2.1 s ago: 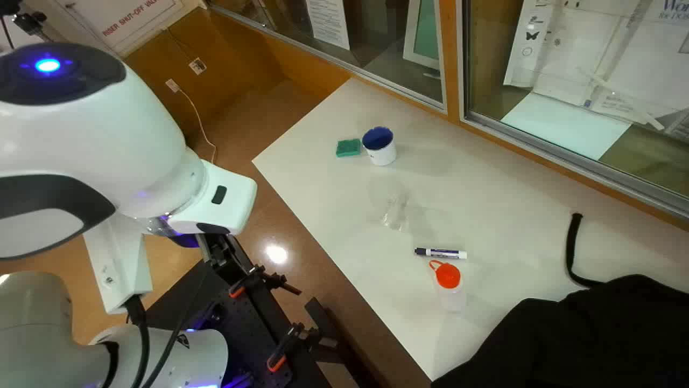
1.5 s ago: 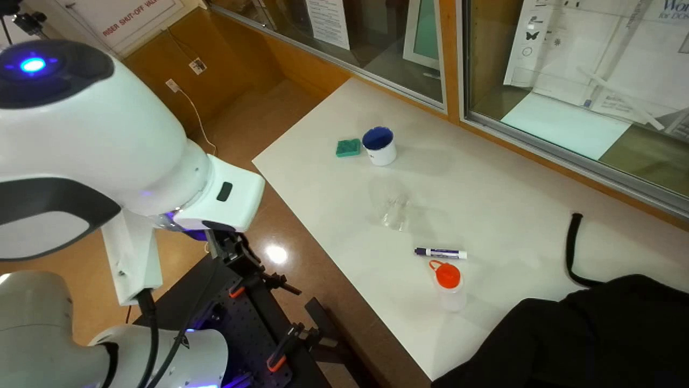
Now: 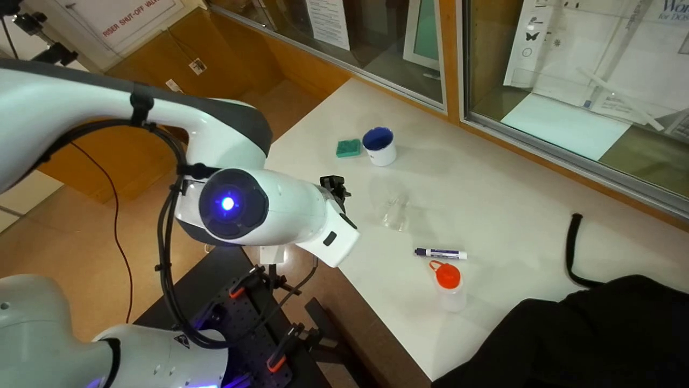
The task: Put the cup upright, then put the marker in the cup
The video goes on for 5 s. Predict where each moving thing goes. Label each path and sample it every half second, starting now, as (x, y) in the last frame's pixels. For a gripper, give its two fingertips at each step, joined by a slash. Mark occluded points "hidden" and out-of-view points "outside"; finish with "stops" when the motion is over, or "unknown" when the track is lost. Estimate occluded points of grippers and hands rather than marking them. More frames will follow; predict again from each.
clear plastic cup: (394, 212) (394, 212) (394, 212) (394, 212) (394, 213) (390, 211) (380, 212) (375, 215) (386, 219) (398, 206) (404, 193)
gripper: (350, 239)/(347, 199) (359, 231)/(358, 193) (377, 236)/(378, 201) (392, 224)/(391, 192) (393, 212)/(393, 197) (393, 200)/(393, 199) (379, 201)/(379, 200) (372, 205)/(372, 205) (379, 212)/(378, 211) (396, 209)/(396, 209) (387, 188)/(387, 188)

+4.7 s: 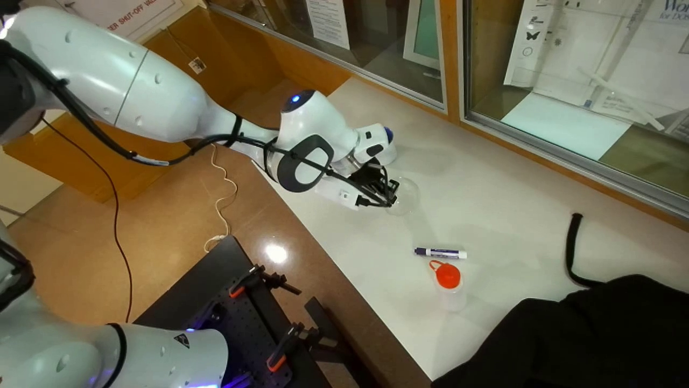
gripper: (394, 199)/(394, 199) (385, 189)/(385, 189) (389, 195)/(384, 194) (400, 188)/(381, 184) (391, 189)/(368, 175) (398, 238)/(383, 207) (396, 258)/(391, 222) (396, 259)/(394, 224) (402, 253)/(404, 219) (410, 254)/(415, 221) (417, 259)/(424, 228)

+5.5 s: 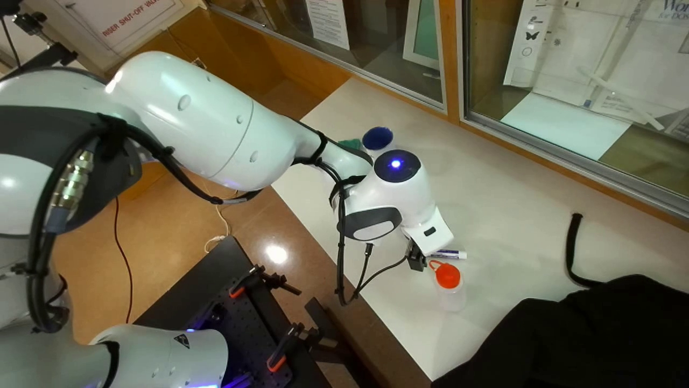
purple and white marker: (440, 253) (440, 251) (439, 245) (427, 224) (398, 196) (373, 179) (369, 180) hidden (383, 169) (386, 171) (390, 176)
gripper: (424, 265)/(431, 233) (428, 257)/(431, 240) (430, 249)/(431, 242) (423, 231)/(423, 224) (382, 198)/(382, 191) (358, 183)/(358, 176) (357, 185)/(358, 178) (358, 181)/(361, 175) (367, 168)/(371, 162) (377, 168)/(382, 163) (380, 172)/(385, 167)

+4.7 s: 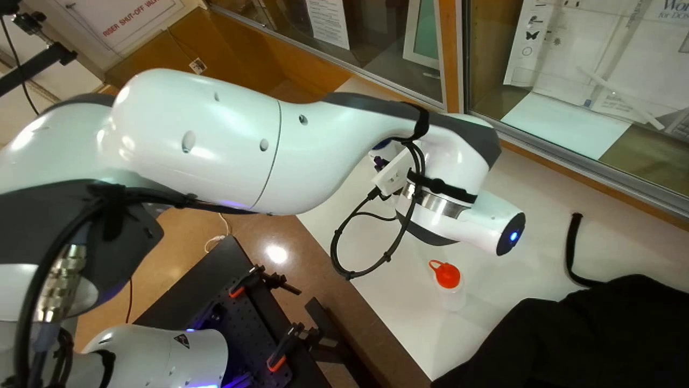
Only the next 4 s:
purple and white marker: (389, 172) (391, 179) (394, 186) stops
gripper: (379, 170)/(384, 165) (380, 174)/(385, 170) (382, 183)/(387, 179) (384, 185)/(389, 181) (385, 184)/(390, 180) (386, 184)/(391, 180) (386, 186)/(394, 179) (383, 193)/(403, 172) (380, 190)/(399, 163)

